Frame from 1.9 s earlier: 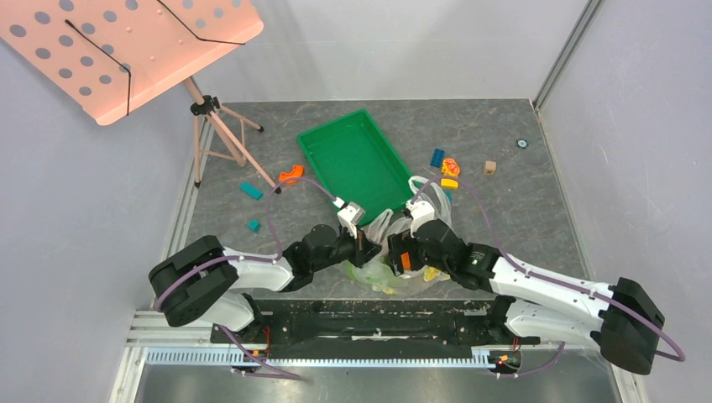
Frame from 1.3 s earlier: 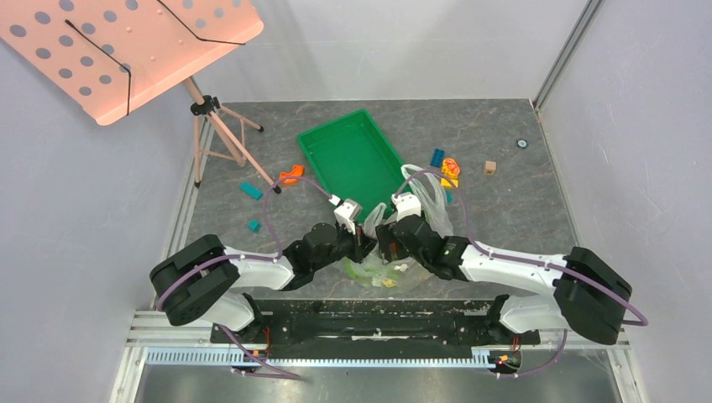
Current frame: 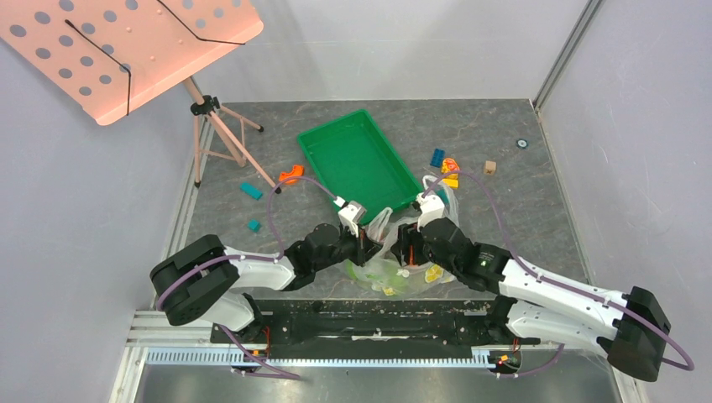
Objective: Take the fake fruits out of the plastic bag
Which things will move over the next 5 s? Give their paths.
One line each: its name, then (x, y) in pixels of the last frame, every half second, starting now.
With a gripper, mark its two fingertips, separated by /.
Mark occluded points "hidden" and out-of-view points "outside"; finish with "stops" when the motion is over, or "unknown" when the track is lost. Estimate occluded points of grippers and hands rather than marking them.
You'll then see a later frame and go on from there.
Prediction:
translucent plastic bag: (402, 250) (405, 252) (406, 256) (405, 257) (405, 257) (403, 257) (402, 259) (401, 266) (401, 269) (404, 270) (399, 277)
fake orange: (412, 254) (399, 230) (384, 192) (381, 193) (376, 196) (362, 201) (356, 203) (364, 200) stops
green fake starfruit: (380, 273) (379, 275) (379, 275) (379, 276) (379, 276) (379, 277) (380, 277) (384, 277) (385, 277) (384, 279) (386, 287)
pink fake peach: (383, 236) (381, 236) (379, 237) (378, 238) (376, 240) (374, 241) (373, 242) (373, 244) (371, 246) (364, 248) (366, 255)
robot's left gripper: (383, 246)/(383, 246) (382, 247)/(382, 247) (381, 248)/(381, 248) (378, 250)/(378, 250) (377, 251)/(377, 251) (375, 252)/(375, 252) (374, 253)/(374, 253) (375, 258)/(375, 258) (374, 257)/(379, 263) (366, 263)/(370, 267) (358, 290)/(358, 290)
robot's right gripper: (393, 247)/(412, 240) (378, 225)/(397, 217) (367, 187)/(386, 180) (364, 190)/(381, 182) (363, 195)/(384, 185) (362, 183)/(388, 169) (379, 198)/(393, 188) (390, 246)/(400, 239) (385, 279)/(396, 268) (382, 289)/(401, 274) (378, 300)/(400, 285)

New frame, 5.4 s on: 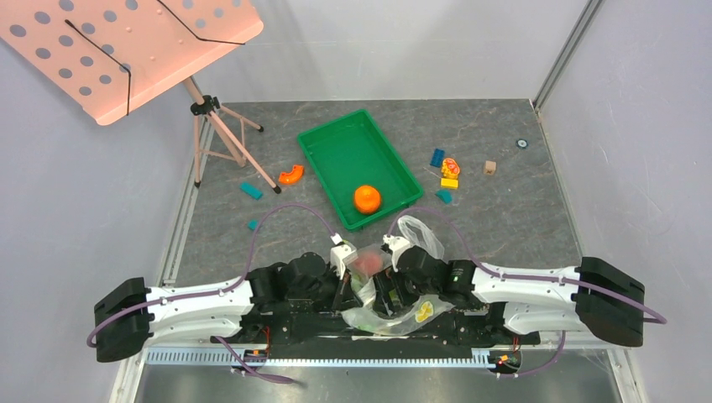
translucent plastic bag: (394, 285) (394, 284) (395, 283) (394, 281) (391, 280) (389, 278) (391, 274) (394, 274) (393, 270) stops
green fake starfruit: (389, 295) (390, 294) (390, 293) (391, 291) (391, 289) (391, 284) (393, 271) (399, 275) (389, 267) (372, 228) (376, 200)
robot's left gripper: (362, 303)/(362, 303) (362, 299)/(362, 299) (360, 295)/(360, 295) (360, 295)/(360, 295) (360, 294)/(360, 294) (360, 294)/(360, 294) (360, 294)/(360, 294) (359, 292)/(359, 292) (358, 288)/(358, 288) stops
robot's right gripper: (375, 307)/(398, 292) (377, 299)/(393, 289) (390, 291)/(402, 284) (388, 294)/(412, 278) (379, 291)/(405, 274) (382, 282)/(399, 271) (387, 279)/(403, 268) (398, 290)/(412, 278) (392, 284)/(405, 270) (374, 244)/(389, 233) (375, 207)/(390, 199)

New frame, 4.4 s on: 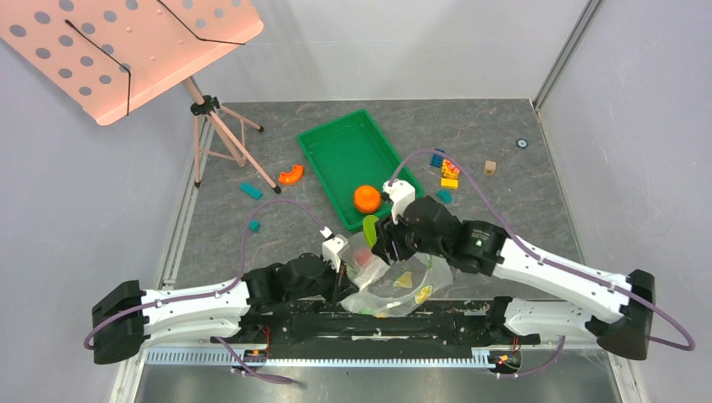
translucent plastic bag: (395, 268) (395, 267) (395, 266) (394, 266) (393, 266) (393, 266) (394, 264) (394, 261) (390, 259) stops
green fake starfruit: (373, 233) (374, 202) (386, 188) stops
robot's left gripper: (358, 287)/(358, 287) (356, 288)/(356, 288) (354, 287)/(354, 287) (354, 286)/(354, 286) (354, 286)/(354, 286) (354, 286)/(354, 286) (359, 277)/(359, 277) (356, 269)/(362, 276) (321, 245)/(338, 252) (318, 246)/(335, 246) (332, 246)/(347, 247)
robot's right gripper: (374, 248)/(390, 236) (374, 210)/(389, 201) (383, 196)/(398, 188) (385, 197)/(399, 190) (377, 187)/(400, 174) (363, 180)/(381, 166) (389, 261)/(394, 257) (384, 268)/(397, 260) (373, 264)/(394, 253) (365, 264)/(389, 251) (362, 264)/(385, 251)

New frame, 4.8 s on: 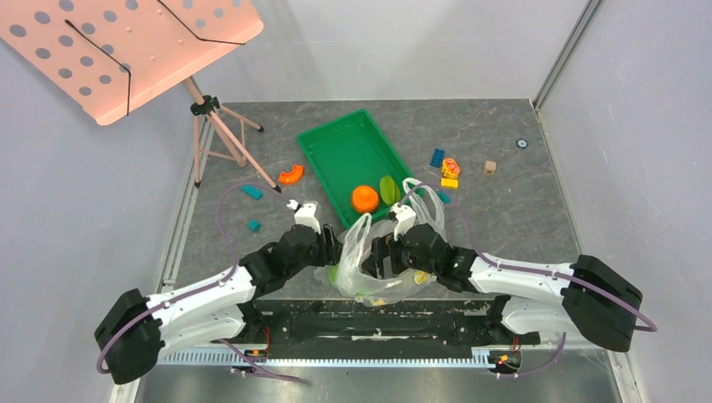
translucent plastic bag: (387, 256) (385, 255) (384, 255) (388, 257) (396, 260) (406, 264) (408, 266) (404, 268) (403, 268) (402, 267) (399, 264)
pink fake peach: (366, 263) (367, 260) (369, 257) (377, 257) (387, 258) (394, 261) (395, 266) stops
round green fake fruit: (340, 274) (342, 276) (343, 278) (344, 278) (345, 279) (349, 279) (352, 280) stops
robot's left gripper: (328, 245)/(344, 246) (342, 248)/(352, 249) (349, 248)/(354, 249) (348, 248)/(354, 249) (348, 249)/(353, 250) (353, 249)/(355, 250) (345, 251)/(360, 256) (365, 261)/(365, 261) stops
robot's right gripper: (363, 264)/(386, 251) (360, 262)/(384, 251) (361, 257)/(381, 247) (368, 255)/(388, 245) (384, 260)/(404, 249) (392, 266)/(412, 254) (395, 277)/(414, 265) (395, 279)/(413, 267) (395, 282)/(416, 268) (396, 278)/(418, 264) (395, 276)/(419, 259)

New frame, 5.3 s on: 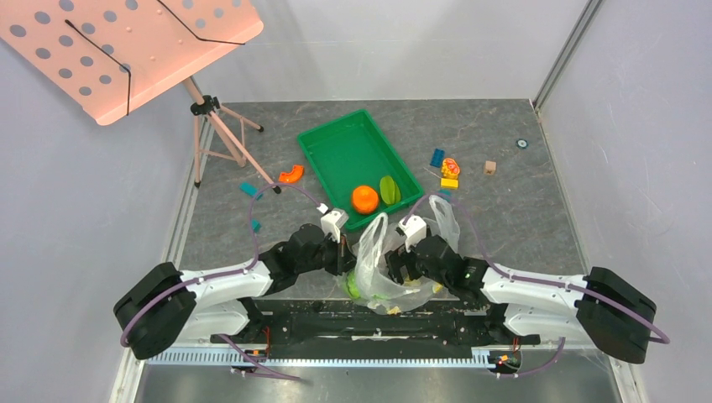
pink fake peach: (395, 265) (397, 263) (401, 257) (391, 240) (379, 218) (378, 171) (374, 176) stops
robot's right gripper: (386, 267)/(409, 249) (386, 262)/(403, 249) (394, 263)/(412, 249) (394, 252)/(413, 238) (373, 227)/(394, 212) (370, 175)/(392, 165) (366, 177)/(386, 167) (368, 180)/(393, 167) (372, 151)/(400, 135) (378, 207)/(391, 195) (392, 257)/(402, 248)

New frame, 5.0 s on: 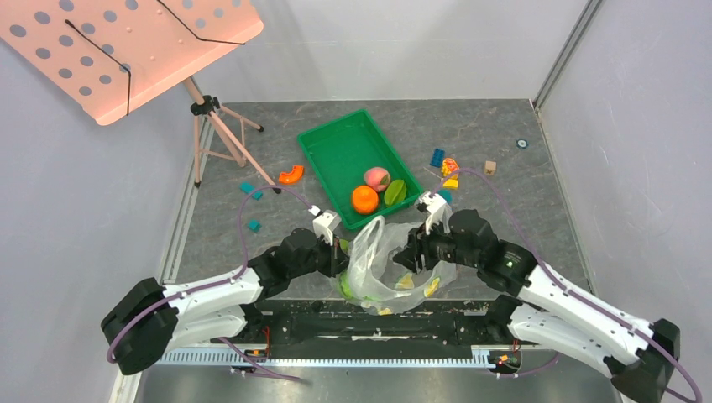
robot's left gripper: (353, 260)/(353, 260) (354, 259)/(354, 259) (353, 257)/(353, 257) (354, 256)/(354, 256) (353, 257)/(353, 257) (354, 257)/(354, 257) (355, 258)/(355, 258) (354, 256)/(354, 256) (346, 255)/(346, 255) (335, 256)/(351, 260) (335, 255)/(353, 262)
robot's right gripper: (393, 257)/(403, 248) (396, 271)/(405, 264) (388, 284)/(403, 275) (374, 290)/(390, 276) (367, 293)/(381, 278) (360, 292)/(375, 278) (348, 293)/(364, 280) (347, 290)/(360, 279) (369, 278)/(381, 269) (374, 275)/(396, 261) (374, 271)/(397, 258)

